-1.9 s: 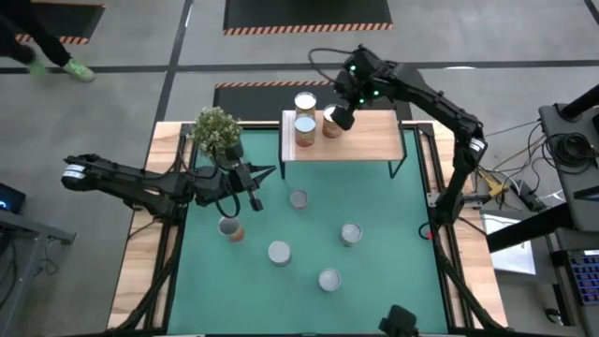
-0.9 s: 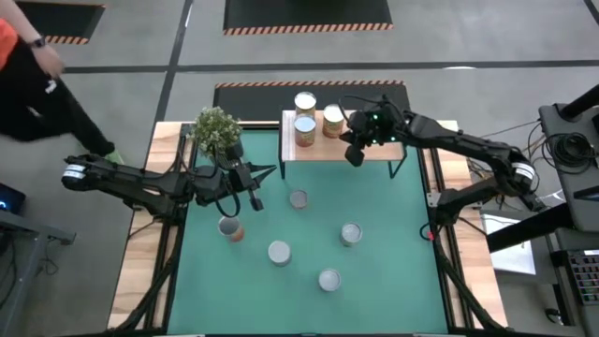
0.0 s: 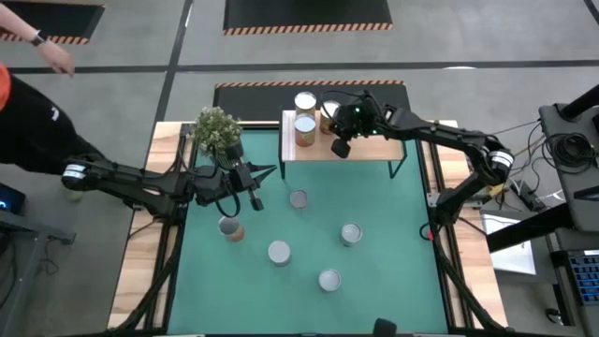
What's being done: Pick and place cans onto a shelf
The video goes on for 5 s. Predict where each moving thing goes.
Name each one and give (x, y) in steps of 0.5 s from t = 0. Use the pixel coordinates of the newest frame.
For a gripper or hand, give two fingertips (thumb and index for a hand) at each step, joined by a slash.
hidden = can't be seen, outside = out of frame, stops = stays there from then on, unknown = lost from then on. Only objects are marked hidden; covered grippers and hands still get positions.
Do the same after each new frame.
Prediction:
hand on the left: (72, 64)/(72, 77) (71, 74)/(69, 87) (49, 102)/(42, 117) (76, 99)/(69, 112) (75, 162)/(65, 175) (92, 232)/(79, 249) outside outside outside outside outside
robot's left gripper: (276, 166)/(276, 166) (276, 166)/(276, 166) (276, 166)/(276, 166) (276, 166)/(276, 166) (276, 166)/(276, 166) (276, 166)/(276, 166) (276, 166)/(276, 166) (271, 170)/(271, 170) (252, 207)/(252, 207) (268, 228)/(268, 228) (232, 228)/(232, 228)
robot's right gripper: (330, 129)/(330, 129) (339, 130)/(339, 130) (337, 129)/(338, 129) (334, 122)/(334, 121) (327, 127)/(327, 127) (327, 122)/(327, 122) (328, 124)/(328, 124) (332, 162)/(332, 161) (346, 195)/(346, 194) (354, 209)/(354, 209) (353, 211)/(353, 211)

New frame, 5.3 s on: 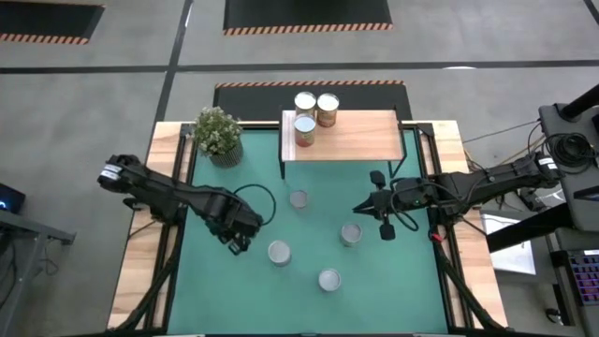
orange-labelled can: hidden hidden hidden hidden hidden hidden hidden (320, 162) (338, 143) (340, 140) (335, 141)
robot's left gripper: (222, 233)/(225, 236) (219, 218)/(232, 231) (217, 217)/(233, 232) (222, 218)/(238, 236) (223, 218)/(238, 236) (223, 220)/(235, 234) (259, 195)/(270, 212) (306, 142)/(316, 162) (325, 126)/(335, 145) (328, 131)/(338, 149) (328, 124)/(339, 144)
robot's right gripper: (353, 211)/(353, 211) (353, 211)/(353, 211) (353, 211)/(353, 211) (353, 211)/(353, 211) (353, 211)/(353, 211) (353, 211)/(353, 211) (354, 211)/(354, 211) (361, 208)/(361, 208) (369, 208)/(369, 208) stops

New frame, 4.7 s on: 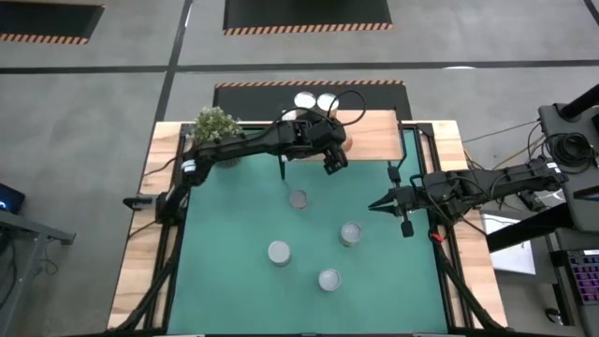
orange-labelled can: (339, 140) (332, 141) (329, 141) (328, 141) (328, 141) (328, 141) (328, 141) (328, 139) (328, 135) stops
robot's left gripper: (328, 129)/(338, 148) (330, 122)/(341, 142) (332, 137)/(338, 161) (294, 154)/(303, 173) (263, 149)/(276, 166) (232, 135)/(247, 150) stops
robot's right gripper: (369, 208)/(369, 208) (369, 208)/(369, 208) (367, 209)/(367, 209) (357, 202)/(357, 202) (344, 191)/(344, 191) (330, 170)/(330, 169) (329, 159)/(329, 159) (332, 150)/(332, 150) (326, 149)/(326, 148) (324, 145)/(324, 145) (325, 142)/(325, 142)

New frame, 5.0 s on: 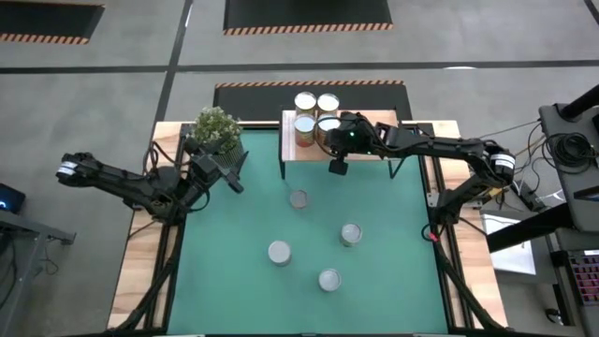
robot's left gripper: (232, 136)/(248, 150) (232, 136)/(248, 150) (232, 136)/(248, 150) (232, 136)/(248, 150) (232, 136)/(248, 150) (232, 136)/(248, 150) (243, 144)/(256, 159) (243, 142)/(258, 157) (233, 142)/(251, 153) (255, 173)/(269, 189) (269, 206)/(279, 226)
robot's right gripper: (325, 142)/(325, 142) (323, 146)/(323, 145) (330, 135)/(330, 134) (333, 103)/(334, 103) (334, 126)/(334, 126) (341, 175)/(341, 175) (347, 213)/(347, 212) (351, 189)/(351, 189) (357, 152)/(357, 152) (349, 216)/(349, 215) (350, 248)/(350, 248)

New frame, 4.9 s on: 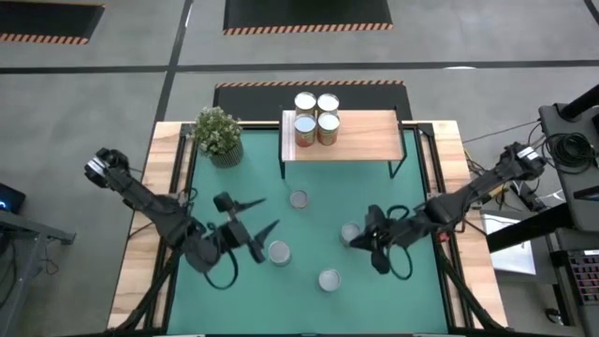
green-labelled can: (351, 234) (351, 234) (351, 234) (351, 234) (351, 234) (350, 231) (352, 210) (357, 173) (361, 128) (355, 118) (352, 115)
robot's left gripper: (266, 200)/(278, 220) (272, 215)/(281, 235) (273, 205)/(284, 224) stops
robot's right gripper: (350, 245)/(350, 245) (358, 237)/(358, 237) (357, 234)/(357, 234) (355, 239)/(356, 228) (352, 247)/(355, 225) (348, 245)/(351, 225) (347, 238)/(351, 220) (351, 176)/(361, 161) (361, 132)/(374, 120) (353, 119)/(366, 107) (347, 114)/(360, 103)

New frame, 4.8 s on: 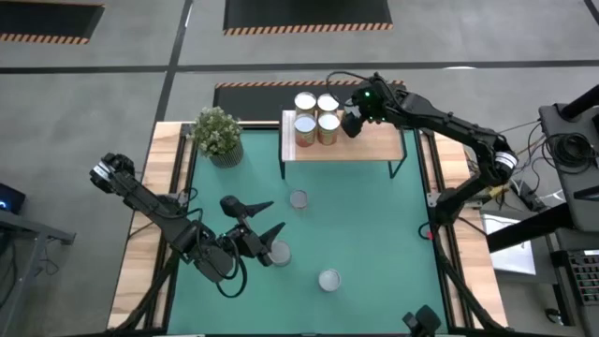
red-labelled can with silver lid: (329, 280) (329, 280) (329, 280) (329, 280) (329, 280) (329, 280) (329, 280) (329, 280) (329, 280) (331, 267) (333, 246)
robot's right gripper: (348, 115)/(360, 104) (347, 115)/(361, 103) (348, 113)/(362, 101) (351, 123)/(364, 109) (351, 209)/(354, 187) (350, 270)/(347, 246) (336, 290)/(333, 266) (333, 293)/(330, 270) (331, 291)/(329, 268) (330, 289)/(329, 271) (334, 254)/(336, 235)

